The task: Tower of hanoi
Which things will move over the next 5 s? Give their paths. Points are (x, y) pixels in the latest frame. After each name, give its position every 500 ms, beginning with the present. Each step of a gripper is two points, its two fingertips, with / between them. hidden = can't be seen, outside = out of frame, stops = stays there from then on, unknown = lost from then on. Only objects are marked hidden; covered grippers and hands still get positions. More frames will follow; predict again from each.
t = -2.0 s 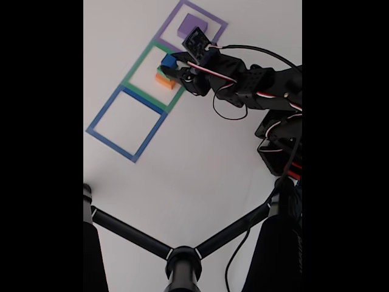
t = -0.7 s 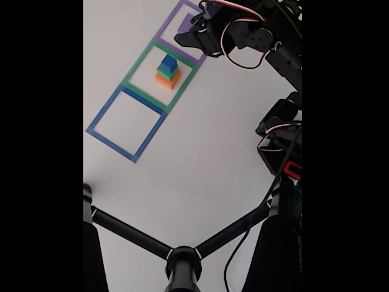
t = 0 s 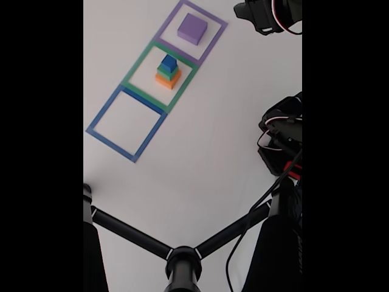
black robot gripper: (241, 5)/(234, 9) (238, 5)/(220, 14) (235, 4)/(205, 20) (232, 4)/(191, 26) (222, 9)/(182, 35) (219, 11)/(180, 37) (218, 12)/(179, 38) (216, 13)/(179, 38) (211, 16)/(176, 42) (206, 15)/(171, 42) (205, 16)/(170, 43)

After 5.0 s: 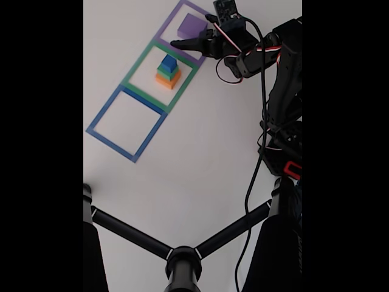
black robot gripper: (205, 16)/(170, 43) (203, 18)/(169, 45) (203, 20)/(169, 48) (203, 21)/(170, 46) (202, 19)/(172, 42) (202, 18)/(172, 39) (202, 18)/(174, 37) (201, 18)/(176, 35) (202, 18)/(177, 33) stops

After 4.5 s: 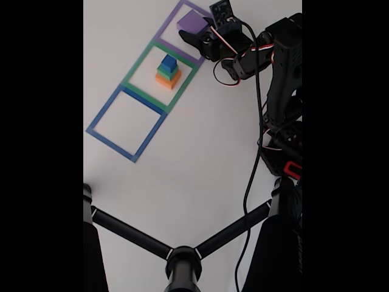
large purple block: (193, 24) (190, 24) (188, 24) (183, 13) (166, 8) (151, 35) (142, 66) (129, 98) (121, 118) (120, 122) (123, 120)
black robot gripper: (202, 18)/(179, 32) (200, 18)/(177, 32) (198, 18)/(175, 32) (194, 8)/(170, 23) (178, 4)/(155, 21) (162, 22)/(142, 53) (151, 46)/(135, 86) (134, 79)/(125, 118) (123, 101)/(117, 135) (122, 107)/(116, 137) (125, 105)/(119, 135)

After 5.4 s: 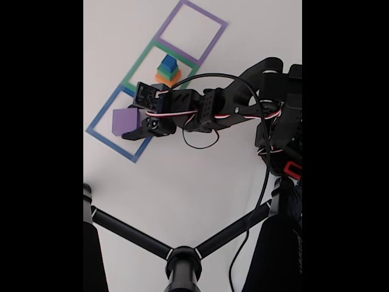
black robot gripper: (128, 107)/(122, 136) (129, 106)/(123, 135) (130, 106)/(124, 136) (128, 106)/(122, 141) (118, 105)/(113, 136) (118, 91)/(115, 104) (148, 69)/(142, 84) (177, 48)/(168, 63) (186, 40)/(174, 59) (182, 42)/(165, 67) (179, 45)/(158, 73)

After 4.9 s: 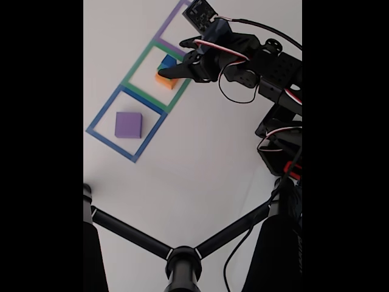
black robot gripper: (179, 44)/(158, 72) (177, 48)/(157, 75) (176, 49)/(156, 75) (174, 51)/(155, 77) (173, 51)/(154, 76) (173, 51)/(154, 75) (172, 52)/(156, 72) (172, 53)/(158, 70) stops

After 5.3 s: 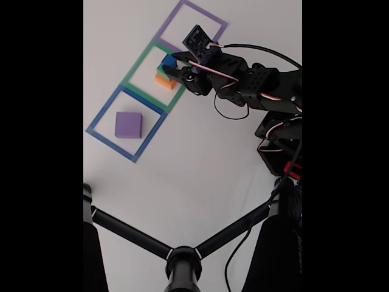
small blue cube: (169, 63) (167, 63) (156, 46) (155, 67) (141, 100) (126, 116) (119, 121) (124, 119) stops
black robot gripper: (171, 55)/(162, 67) (168, 55)/(159, 68) (159, 38)/(149, 54) (156, 57)/(149, 77) (139, 90)/(136, 110) (125, 107)/(121, 123) (117, 113)/(114, 128) (122, 112)/(119, 127) (123, 112)/(120, 128) (121, 109)/(117, 128) (111, 104)/(106, 131)

